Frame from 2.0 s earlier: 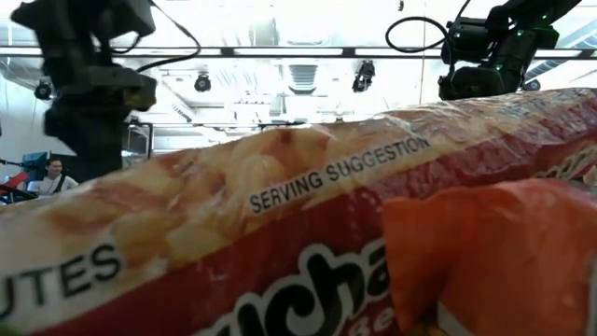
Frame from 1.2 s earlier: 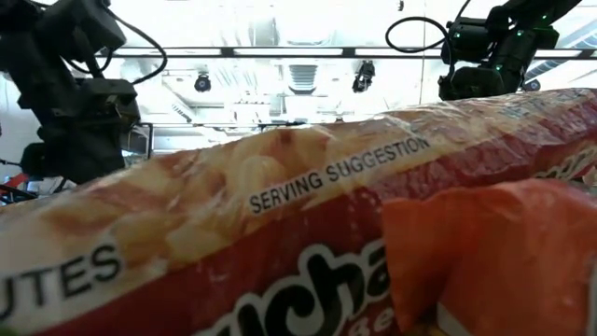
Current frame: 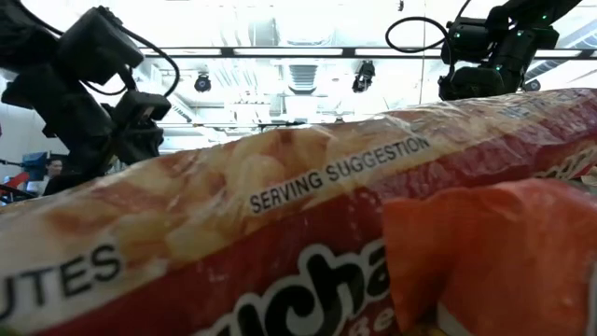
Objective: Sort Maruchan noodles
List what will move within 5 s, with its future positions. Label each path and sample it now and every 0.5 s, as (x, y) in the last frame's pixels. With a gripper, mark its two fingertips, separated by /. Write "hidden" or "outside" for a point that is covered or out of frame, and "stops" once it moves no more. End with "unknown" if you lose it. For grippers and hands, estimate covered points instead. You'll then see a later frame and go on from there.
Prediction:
robot's left gripper: (145, 225)/(168, 200) (150, 229)/(172, 207) (163, 206)/(176, 185) (179, 197)/(175, 189) (192, 210)/(181, 217) (198, 221)/(189, 232) (197, 223)/(196, 225) (214, 211)/(214, 211) (236, 183)/(236, 183) (257, 161)/(257, 161) (258, 158)/(258, 158)
robot's right gripper: (463, 153)/(463, 153) (463, 153)/(463, 153) (450, 149)/(450, 149) (413, 136)/(413, 136) (411, 156)/(411, 156) (391, 147)/(391, 147) (382, 148)/(383, 148) (364, 146)/(368, 157) (346, 147)/(353, 163) (340, 133)/(346, 150) (343, 121)/(350, 146)

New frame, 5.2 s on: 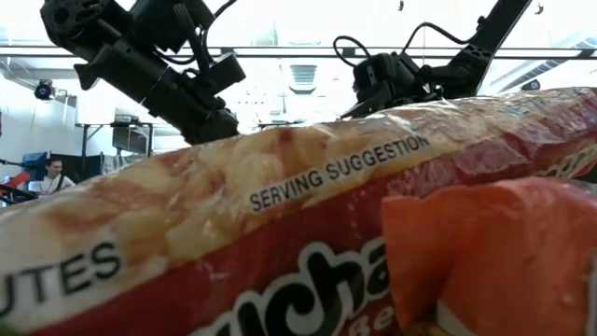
red Maruchan noodle packet: hidden hidden (314, 124) (322, 115) (323, 111) (324, 112) (325, 114) (324, 119) (321, 128) (317, 132) (306, 140)
robot's left gripper: (258, 156)/(258, 156) (274, 136)/(274, 136) (280, 129)/(280, 129) (283, 123)/(283, 123) (284, 122)/(284, 122) (282, 121)/(285, 123) (281, 121)/(287, 124) (271, 120)/(279, 125) (262, 126)/(276, 138) (261, 127)/(275, 139) (259, 130)/(273, 142)
robot's right gripper: (343, 119)/(351, 146) (341, 122)/(348, 148) (340, 119)/(344, 140) (330, 100)/(331, 119) (327, 100)/(328, 117) (327, 101)/(329, 117) (330, 104)/(332, 120) (323, 101)/(324, 116) (322, 110)/(325, 124) (320, 108)/(323, 119) (324, 135)/(326, 139)

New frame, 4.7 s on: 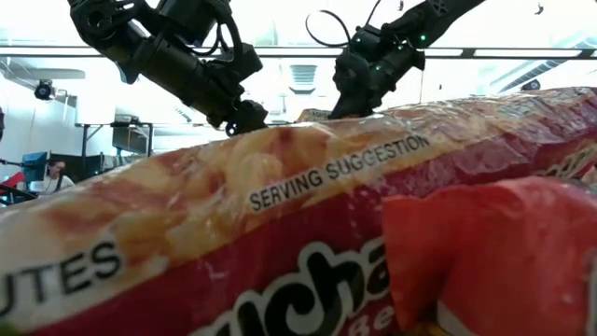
red Maruchan noodle packet: (315, 133) (303, 143) hidden hidden hidden hidden hidden hidden hidden hidden hidden
robot's left gripper: (261, 127)/(275, 139) (257, 135)/(270, 147) (255, 137)/(268, 149) (255, 138)/(268, 150) (254, 139)/(267, 152) (253, 140)/(266, 153) (252, 142)/(265, 154) (268, 164)/(278, 164) (268, 164)/(272, 153) (289, 191)/(300, 169) (291, 206)/(302, 180)
robot's right gripper: (331, 125)/(334, 131) (327, 149)/(328, 150) (329, 167)/(330, 167) (333, 182)/(334, 181) (337, 180)/(337, 179) (339, 168)/(339, 166) (341, 152)/(343, 150) (346, 125)/(351, 136) (400, 135)/(405, 153) (433, 169)/(444, 193) (410, 188)/(420, 217)

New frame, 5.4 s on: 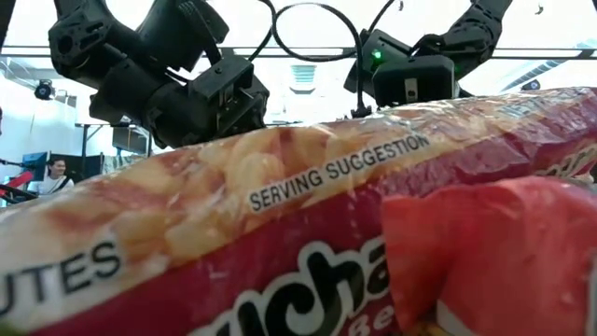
robot's left gripper: (290, 207)/(301, 183) (300, 191)/(310, 163) (303, 185)/(306, 148) (272, 206)/(273, 152) (265, 241)/(282, 191) (309, 227)/(316, 174) (321, 203)/(319, 155) (314, 179)/(311, 163) (319, 176)/(318, 175) (316, 142)/(316, 142) (265, 113)/(265, 113)
robot's right gripper: (400, 202)/(405, 234) (389, 161)/(390, 173) (404, 159)/(402, 180) (418, 193)/(416, 220) (400, 200)/(398, 224) (391, 186)/(382, 210) (344, 131)/(337, 149) (337, 125)/(333, 139) (360, 69)/(356, 83) (385, 109)/(382, 115) (407, 157)/(405, 161)

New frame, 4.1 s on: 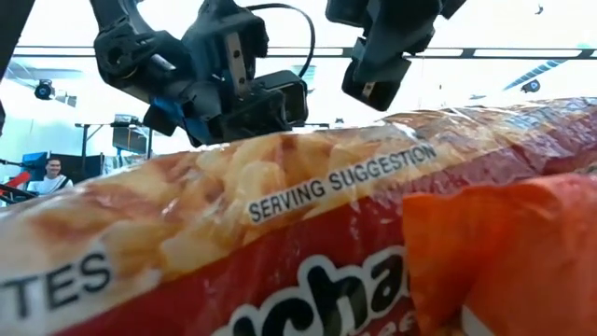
blue and yellow noodle packet: hidden hidden hidden (225, 144) (208, 157) (192, 170) (187, 159) (189, 158) (192, 172) hidden hidden
robot's left gripper: (322, 178)/(322, 177) (306, 135)/(306, 135) (254, 119)/(254, 119) (217, 137)/(217, 137) (187, 144)/(188, 144) (186, 168)/(186, 168) (184, 146)/(184, 146) (180, 156)/(180, 156) (197, 177)/(197, 177) (196, 188)/(197, 188) (182, 185)/(187, 189)
robot's right gripper: (367, 69)/(363, 81) (386, 116)/(383, 121) (406, 166)/(404, 168) (403, 175)/(403, 174) (405, 176)/(403, 174) (404, 175)/(401, 174) (399, 174)/(397, 172) (395, 172)/(392, 171) (391, 171)/(389, 170) stops

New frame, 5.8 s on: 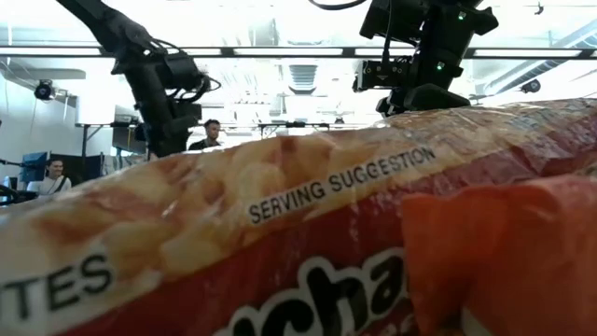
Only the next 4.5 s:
robot's left gripper: (175, 173)/(183, 173) (172, 192)/(180, 194) (187, 191)/(194, 194) (197, 191)/(204, 194) (184, 165)/(192, 166) (158, 149)/(165, 143) (100, 165)/(94, 161) (84, 190)/(79, 197) (94, 203)/(85, 226) (103, 196)/(96, 222)

